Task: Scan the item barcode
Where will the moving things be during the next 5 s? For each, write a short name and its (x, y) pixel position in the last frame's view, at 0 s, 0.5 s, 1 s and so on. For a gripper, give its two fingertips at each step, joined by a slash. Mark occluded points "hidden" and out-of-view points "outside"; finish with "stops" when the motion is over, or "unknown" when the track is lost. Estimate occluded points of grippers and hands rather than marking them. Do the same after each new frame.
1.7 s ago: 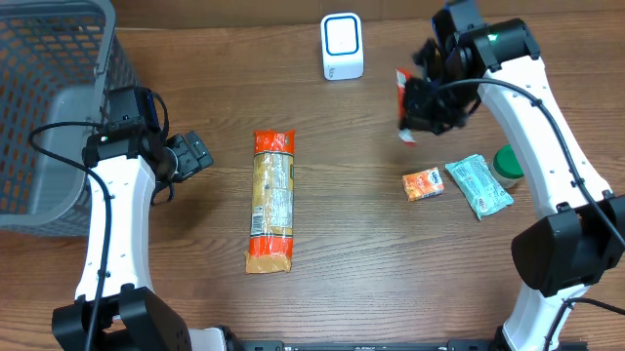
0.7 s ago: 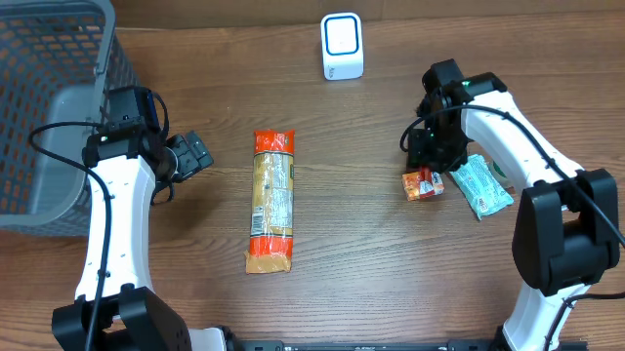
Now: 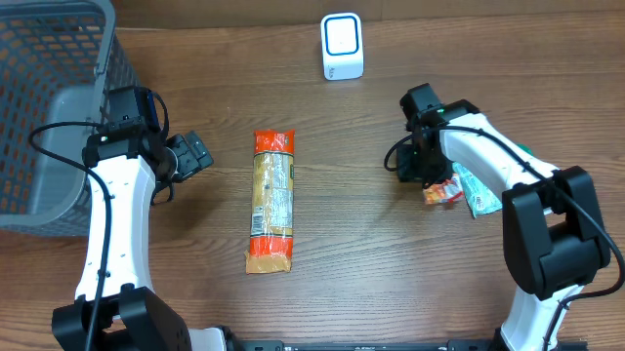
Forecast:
spaghetti pack with orange ends: (271, 201) (271, 201) (271, 201) (280, 201) (295, 202) (310, 203) (310, 203) (310, 203) (310, 203) (310, 203) (311, 193)
robot's right gripper: (403, 178)/(420, 178) (344, 157)/(385, 153) (275, 180)/(320, 172) (259, 209)/(302, 197) (304, 219)/(344, 200) (323, 222)/(361, 194) (290, 205)/(326, 175) (298, 215)/(328, 190) (310, 208)/(320, 199) (311, 208)/(320, 200) (315, 203)/(317, 201)

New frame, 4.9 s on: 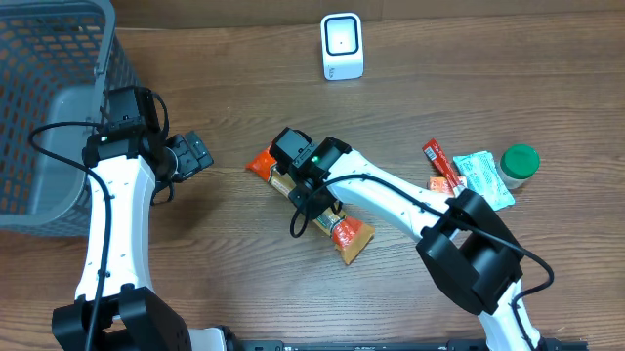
spaghetti pack with orange ends: (310, 201) (319, 161) (327, 109) (319, 45) (309, 13) (306, 6) (302, 14) (306, 21) (314, 28) (326, 44) (353, 94)
robot's right gripper: (314, 203)/(316, 201) (310, 183)/(312, 181) (341, 111)/(343, 108) (333, 41)/(334, 38) (307, 4)/(308, 1) (336, 0)/outside (310, 14)/(311, 12) (312, 26)/(312, 24) (315, 15)/(315, 13) (340, 44)/(342, 42) (387, 140)/(389, 139)

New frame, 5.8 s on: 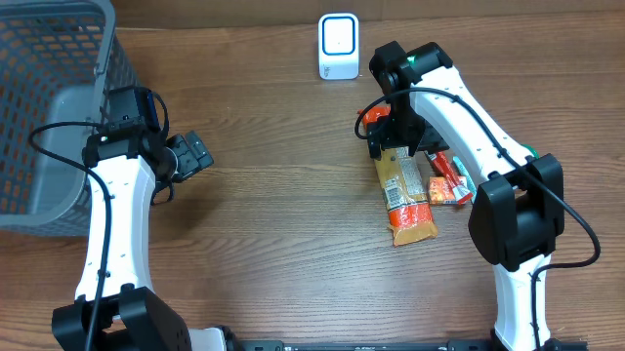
robot's right gripper: (382, 158)/(430, 152) (383, 148)/(432, 144) (375, 130)/(423, 126) (374, 127)/(423, 124) (396, 91)/(455, 90) (481, 102)/(561, 93) (595, 233)/outside (540, 212)/(613, 208) (493, 193)/(555, 179) (457, 205)/(508, 194) (456, 206)/(507, 194)

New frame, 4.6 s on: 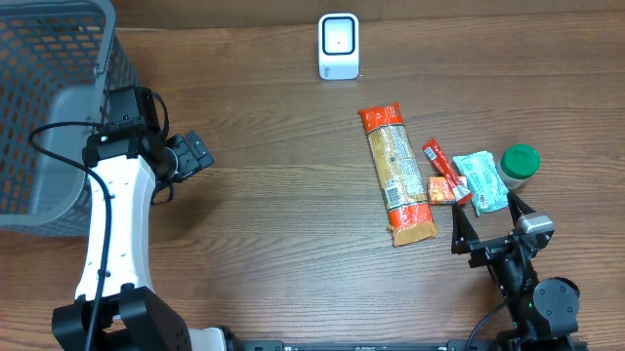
robot's left gripper: (160, 186)/(201, 159) (160, 186)/(201, 159) (160, 186)/(201, 159) (150, 179)/(194, 151) (113, 189)/(165, 156) (121, 202)/(178, 174) (141, 237)/(192, 213) (103, 210)/(163, 203) (150, 195)/(199, 189) (195, 211)/(237, 201) (195, 208)/(243, 204)

